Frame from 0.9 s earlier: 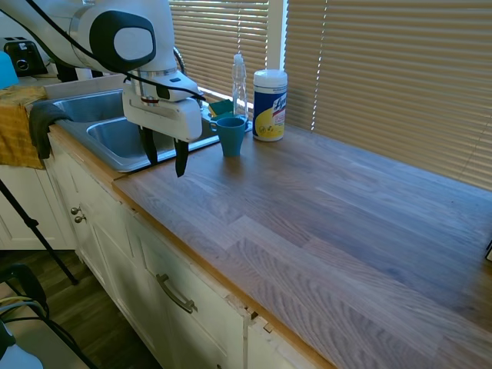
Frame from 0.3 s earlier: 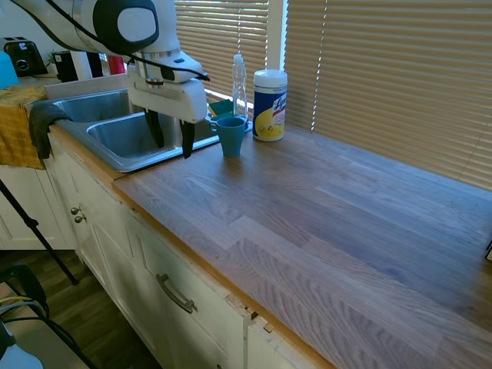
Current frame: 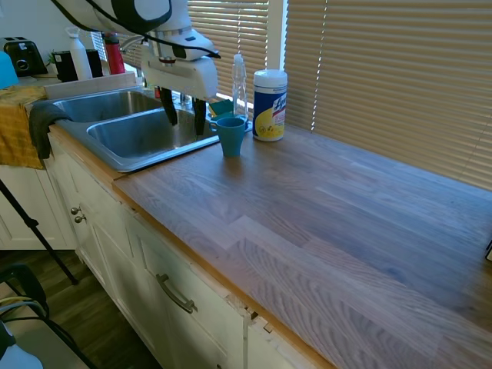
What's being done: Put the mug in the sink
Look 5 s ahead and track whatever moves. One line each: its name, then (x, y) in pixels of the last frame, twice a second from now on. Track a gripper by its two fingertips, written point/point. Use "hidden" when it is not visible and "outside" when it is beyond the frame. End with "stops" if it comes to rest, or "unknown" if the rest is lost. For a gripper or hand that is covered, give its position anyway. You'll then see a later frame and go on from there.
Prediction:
teal mug: (230, 136) (230, 136) (230, 136) (230, 136) (229, 135) (227, 134) (226, 133) (211, 120) (169, 96) (152, 106) (163, 135)
gripper: (203, 132)/(180, 123) (225, 114)/(206, 104) (243, 123)/(226, 113) (248, 141)/(232, 131) (244, 150)/(229, 139) (239, 150)/(230, 143) (238, 147)/(234, 145) (222, 130)/(221, 130) (173, 100)/(173, 100) (164, 116)/(164, 116) (175, 147)/(174, 147)

